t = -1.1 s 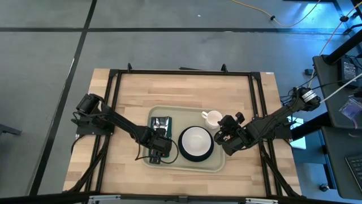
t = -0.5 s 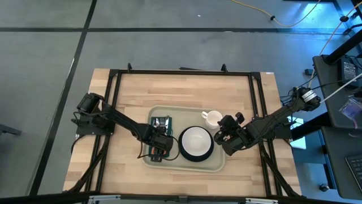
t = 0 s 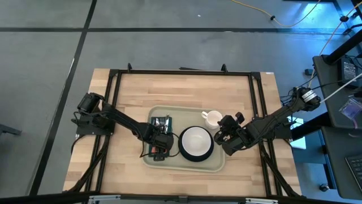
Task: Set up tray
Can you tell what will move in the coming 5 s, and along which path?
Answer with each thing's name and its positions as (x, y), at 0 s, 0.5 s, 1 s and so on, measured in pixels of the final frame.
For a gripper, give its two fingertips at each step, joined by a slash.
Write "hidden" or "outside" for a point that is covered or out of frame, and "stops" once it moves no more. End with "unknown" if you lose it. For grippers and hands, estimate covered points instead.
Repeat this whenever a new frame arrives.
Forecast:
robot's left gripper: (166, 145)/(166, 150) (166, 145)/(166, 150) (165, 145)/(166, 150) (168, 145)/(168, 149) (162, 146)/(160, 151) (165, 148)/(163, 152) (166, 148)/(164, 152) (169, 147)/(167, 151) (167, 146)/(165, 151) (166, 144)/(164, 148) (169, 124)/(168, 129)

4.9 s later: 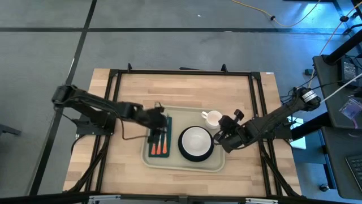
robot's left gripper: (169, 129)/(168, 134) (161, 112)/(161, 117) (154, 104)/(155, 108) (148, 98)/(148, 102) (145, 96)/(146, 99) stops
robot's right gripper: (219, 122)/(219, 122) (223, 111)/(223, 111) (219, 109)/(219, 109) (225, 105)/(225, 105) (228, 104)/(228, 104) (227, 113)/(227, 112) stops

